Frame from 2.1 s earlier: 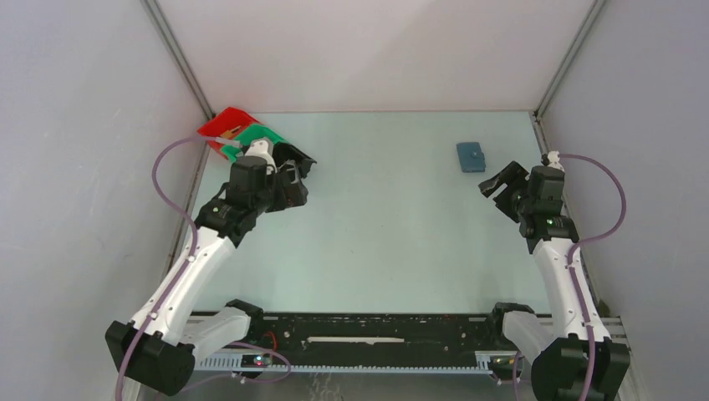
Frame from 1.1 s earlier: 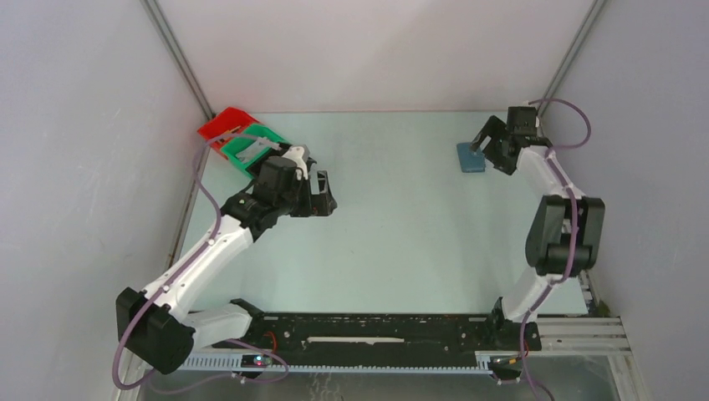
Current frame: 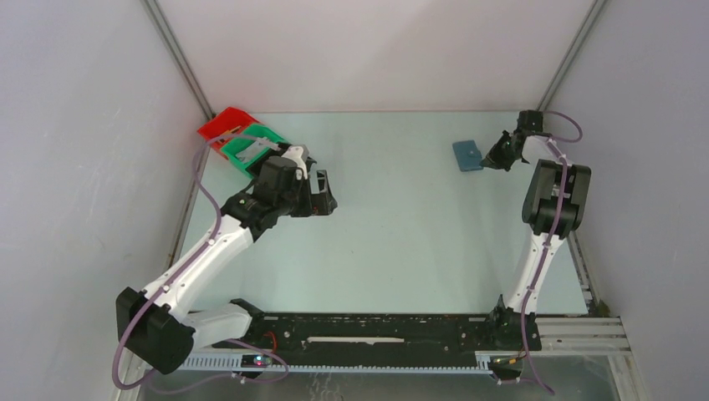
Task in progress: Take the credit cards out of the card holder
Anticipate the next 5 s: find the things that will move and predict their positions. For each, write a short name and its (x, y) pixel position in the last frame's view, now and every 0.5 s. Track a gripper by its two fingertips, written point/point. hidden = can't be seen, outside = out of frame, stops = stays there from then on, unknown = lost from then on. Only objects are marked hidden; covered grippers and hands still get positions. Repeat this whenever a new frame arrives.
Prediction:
blue card holder: (469, 155) (430, 193) (387, 239) (387, 239) (387, 239) (387, 238) (383, 240) (384, 246) (396, 249) stops
robot's left gripper: (306, 205)/(335, 203) (304, 202)/(333, 200) (308, 206)/(337, 203) (305, 214)/(334, 206) (304, 215)/(333, 207) (309, 216)/(338, 210) (306, 208)/(336, 205) (311, 207)/(341, 205) (316, 213)/(345, 211) stops
robot's right gripper: (483, 164)/(483, 164) (435, 195)/(435, 195) (399, 247)/(408, 251) (384, 228)/(398, 225) (390, 234)/(391, 234) (401, 227)/(401, 227) (391, 224)/(391, 224) (411, 228)/(411, 228) (443, 252)/(443, 252) (434, 228)/(452, 237) (388, 236)/(402, 237)

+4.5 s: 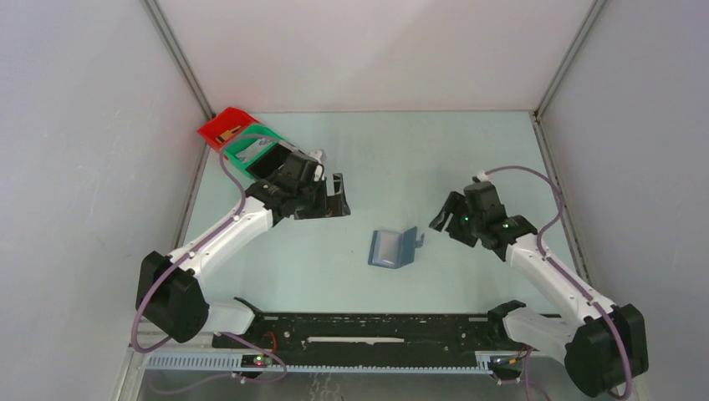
robot's left gripper: (320, 214)/(349, 212) (321, 214)/(349, 210) (347, 231)/(374, 231) (380, 236)/(403, 234) (408, 239)/(429, 236) (425, 247)/(446, 243) (420, 221)/(439, 215) (393, 230)/(414, 222) (389, 240)/(410, 231) (386, 245)/(410, 239) (405, 247)/(427, 240)
robot's right gripper: (431, 226)/(450, 235) (389, 236)/(402, 238) (418, 249)/(428, 253) (419, 249)/(428, 253) (431, 248)/(441, 253) (439, 249)/(448, 255) (416, 247)/(426, 251) (411, 247)/(421, 252) (424, 249)/(433, 254) stops

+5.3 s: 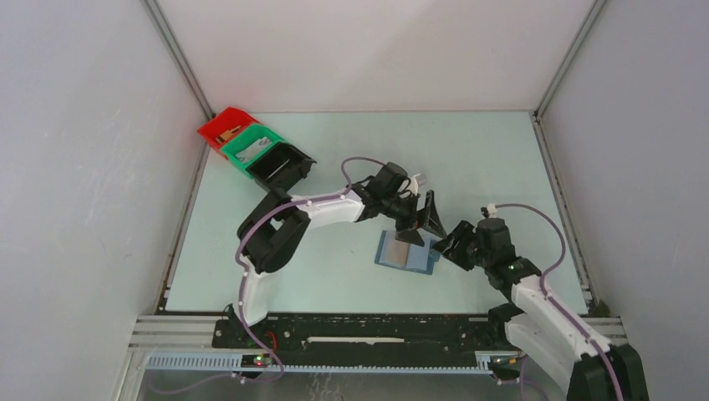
robot's left gripper: (426, 245)/(446, 237) (423, 244)/(444, 236) (399, 228)/(420, 219) (392, 236)/(415, 229) (389, 247)/(413, 243) (394, 246)/(419, 242) (414, 246)/(436, 242) (433, 253)/(455, 248) (398, 226)/(418, 218) (387, 247)/(408, 241) (380, 251)/(396, 248)
robot's right gripper: (434, 246)/(444, 253) (430, 252)/(432, 252) (420, 251)/(420, 251) (425, 255)/(425, 255) (425, 255)/(425, 255) (426, 254)/(426, 254) (432, 254)/(433, 255) (449, 248)/(454, 251) (426, 242)/(430, 245) (413, 249)/(416, 251) (408, 246)/(411, 248)

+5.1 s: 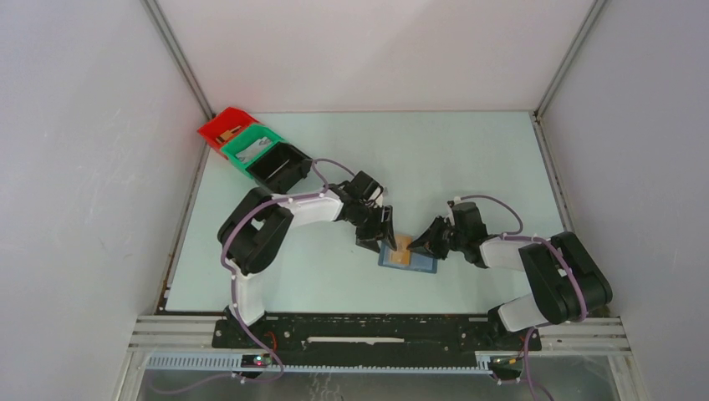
orange credit card: (401, 250) (402, 249) (405, 249) (418, 249) (422, 246) (420, 240) (415, 233) (410, 229) (402, 224) (379, 210) (319, 166)
robot's left gripper: (380, 251)/(395, 249) (383, 251)/(390, 250) (387, 251)/(387, 251) (387, 251)/(387, 251) (376, 241)/(384, 240) (381, 231)/(393, 230) (394, 232)/(406, 228) (405, 222)/(413, 217) (408, 221)/(408, 221) (376, 204)/(376, 204) (313, 158)/(313, 158)
robot's right gripper: (409, 246)/(410, 247) (408, 246)/(409, 246) (415, 247)/(415, 247) (428, 247)/(428, 247) (432, 242)/(432, 242) (431, 239)/(431, 239) (426, 227)/(426, 227) (421, 225)/(421, 225) (420, 226)/(420, 226) (425, 226)/(426, 229) (430, 230)/(432, 233)

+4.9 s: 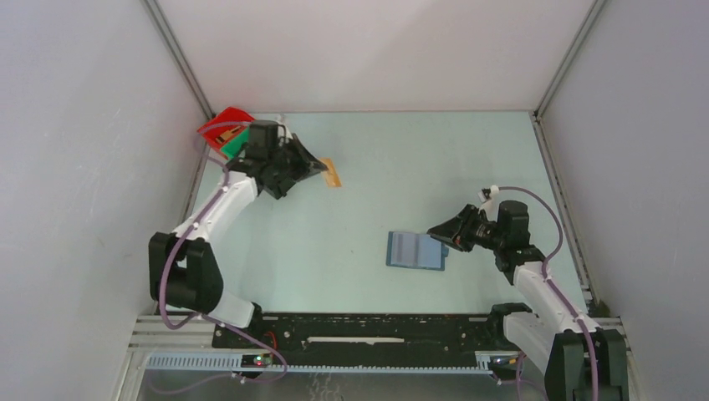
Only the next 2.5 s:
orange credit card: (330, 173) (249, 124) (218, 120) (215, 123) (215, 128) (223, 131)
robot's left gripper: (325, 167)/(325, 167) (246, 111)/(246, 111) (223, 112)/(223, 112) (223, 118)/(223, 118) (221, 121)/(221, 121) (228, 122)/(230, 124)
robot's right gripper: (429, 230)/(432, 233) (430, 232)/(433, 235) (431, 222)/(434, 225) (426, 209)/(429, 213) (414, 207)/(417, 211) (412, 206)/(415, 210)

